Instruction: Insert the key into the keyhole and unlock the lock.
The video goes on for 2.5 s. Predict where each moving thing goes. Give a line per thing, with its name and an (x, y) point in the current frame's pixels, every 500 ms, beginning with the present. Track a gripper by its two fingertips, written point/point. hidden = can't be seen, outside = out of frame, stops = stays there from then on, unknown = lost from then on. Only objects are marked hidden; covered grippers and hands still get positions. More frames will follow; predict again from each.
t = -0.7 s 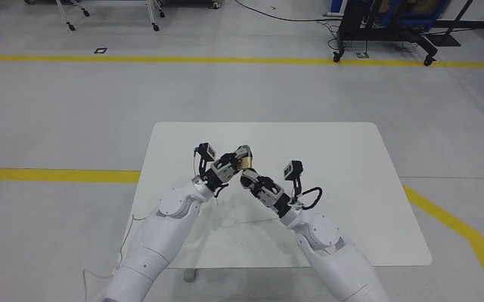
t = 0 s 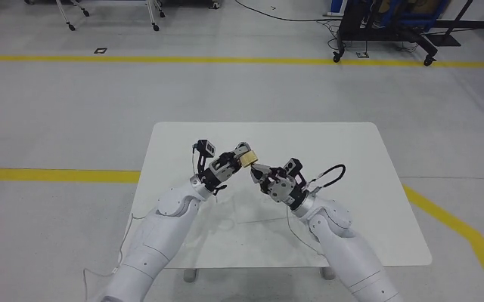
brass padlock: (247, 156) (250, 159) (251, 161) (252, 172) (262, 186) (262, 186)
small silver key: (253, 167) (258, 168) (258, 170) (254, 183) (264, 197) (264, 196)
robot's left gripper: (249, 146)/(249, 146) (251, 149)/(251, 149) (251, 151)/(251, 151) (253, 155)/(253, 154) (264, 179)/(265, 179) (256, 183)/(279, 169)
robot's right gripper: (252, 164)/(252, 164) (258, 167)/(257, 167) (261, 165)/(260, 166) (299, 151)/(278, 173) (324, 145)/(289, 174) (324, 145)/(289, 174)

